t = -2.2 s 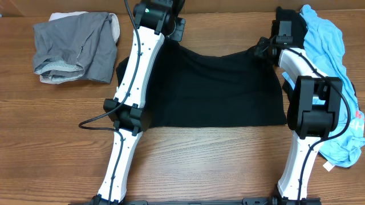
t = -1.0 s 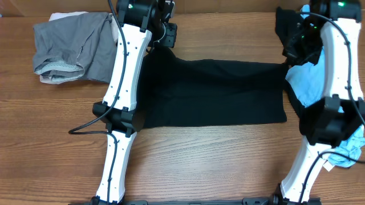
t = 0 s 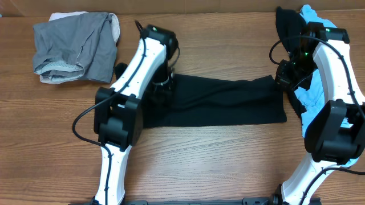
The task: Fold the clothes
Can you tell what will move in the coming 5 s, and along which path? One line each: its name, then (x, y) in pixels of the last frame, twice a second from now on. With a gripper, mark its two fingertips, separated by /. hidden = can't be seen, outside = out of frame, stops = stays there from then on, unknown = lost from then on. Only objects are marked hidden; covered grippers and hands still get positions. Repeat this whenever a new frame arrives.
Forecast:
black shirt: (200, 100) (200, 100) (200, 100) (198, 100) (199, 100) (208, 102) (213, 102) (199, 102) (192, 102) stops
robot's left gripper: (161, 105)/(161, 105) (142, 105)/(167, 111) (136, 61)/(166, 65) (121, 43)/(154, 45) (122, 39)/(154, 41) (119, 37)/(152, 40) (111, 36)/(144, 37) (111, 35)/(144, 36) (111, 35)/(144, 36) (115, 39)/(147, 40) (130, 76)/(156, 78)
robot's right gripper: (277, 91)/(277, 91) (267, 88)/(287, 95) (262, 101)/(282, 107) (269, 105)/(279, 109) (270, 106)/(270, 106) (280, 106)/(280, 106) (290, 94)/(291, 94) (240, 94)/(240, 94) (216, 99)/(216, 99) (202, 107)/(215, 106) (235, 84)/(259, 89)

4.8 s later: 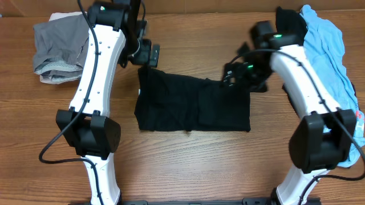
black shirt: (190, 102) (190, 102) (191, 103) (191, 104) (190, 104) (184, 100) (190, 99) (199, 100) (206, 101) stops
robot's left gripper: (125, 63)/(154, 65) (134, 87)/(158, 91) (136, 97)/(158, 102) (148, 100)/(148, 100) (146, 101)/(146, 101) (143, 84)/(143, 84) (164, 76)/(164, 76) (202, 79)/(202, 79) (222, 84)/(223, 84) (215, 81)/(241, 89) (196, 69)/(224, 78)
robot's right gripper: (221, 89)/(245, 91) (237, 84)/(260, 88) (237, 84)/(260, 88) (247, 85)/(250, 85) (234, 103)/(234, 103) (232, 104)/(232, 104) (230, 109)/(230, 109) (230, 109)/(230, 109) (230, 106)/(230, 106) (280, 57)/(282, 59) (279, 66)/(290, 74)

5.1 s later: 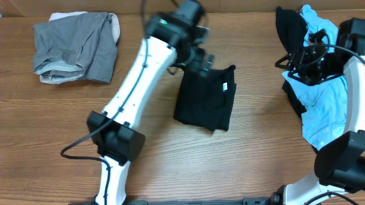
black shirt: (206, 99) (206, 99) (206, 99) (209, 101) (212, 103) (213, 104) (213, 104) (202, 90) (179, 78) (167, 74) (167, 74)
robot's left gripper: (181, 65)/(209, 72) (160, 58)/(188, 62) (156, 56)/(185, 60) (156, 60)/(184, 64) (156, 61)/(184, 65) (174, 72)/(199, 81) (194, 103)/(215, 118) (177, 95)/(196, 110) (129, 71)/(151, 83) (169, 72)/(186, 92) (170, 77)/(185, 96)
robot's right gripper: (274, 68)/(286, 75) (231, 88)/(239, 89) (223, 103)/(231, 104) (231, 107)/(231, 107) (229, 118)/(245, 121) (260, 66)/(286, 78) (274, 68)/(298, 80) stops

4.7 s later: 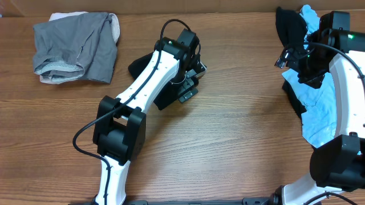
black shirt: (167, 74) (167, 74) (166, 73) (114, 55) (62, 37) (33, 29) (48, 38) (65, 41) stops
robot's left gripper: (170, 78)/(186, 98) (169, 80)/(184, 99) (173, 87)/(174, 87) (166, 46)/(167, 46) (90, 3)/(91, 4) (12, 18)/(13, 18) (56, 29)/(58, 29) (76, 17)/(105, 18) (57, 25)/(86, 22) (83, 25)/(110, 23) (90, 22)/(117, 21)
robot's right gripper: (273, 69)/(298, 81) (273, 69)/(298, 81) (274, 69)/(298, 81) (273, 69)/(298, 81) (273, 71)/(298, 83) (273, 73)/(298, 85) (272, 73)/(297, 85) (271, 73)/(297, 86) (274, 73)/(294, 83) (269, 73)/(297, 82) (286, 83)/(322, 91)

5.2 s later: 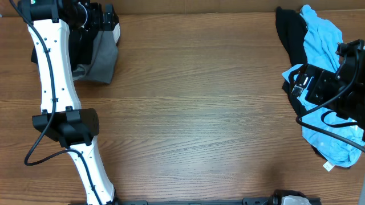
robot's left gripper: (90, 22)/(117, 21) (90, 22)/(118, 21) (90, 22)/(118, 21) (90, 22)/(118, 21) (90, 22)/(118, 21) (90, 22)/(118, 21) (90, 22)/(118, 21) (90, 22)/(118, 21) (92, 36)/(122, 36) (83, 51)/(119, 58) (93, 92)/(128, 100)
robot's right gripper: (287, 82)/(322, 90) (289, 80)/(327, 85) (269, 98)/(304, 94) (259, 115)/(291, 109) (257, 117)/(288, 111) (256, 119)/(286, 115) stops

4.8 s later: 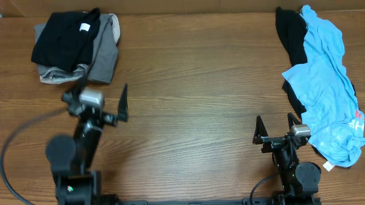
robot's left gripper: (87, 74)/(124, 83) (94, 104)/(129, 111) (101, 114)/(133, 120) (104, 118)/(135, 124) stops

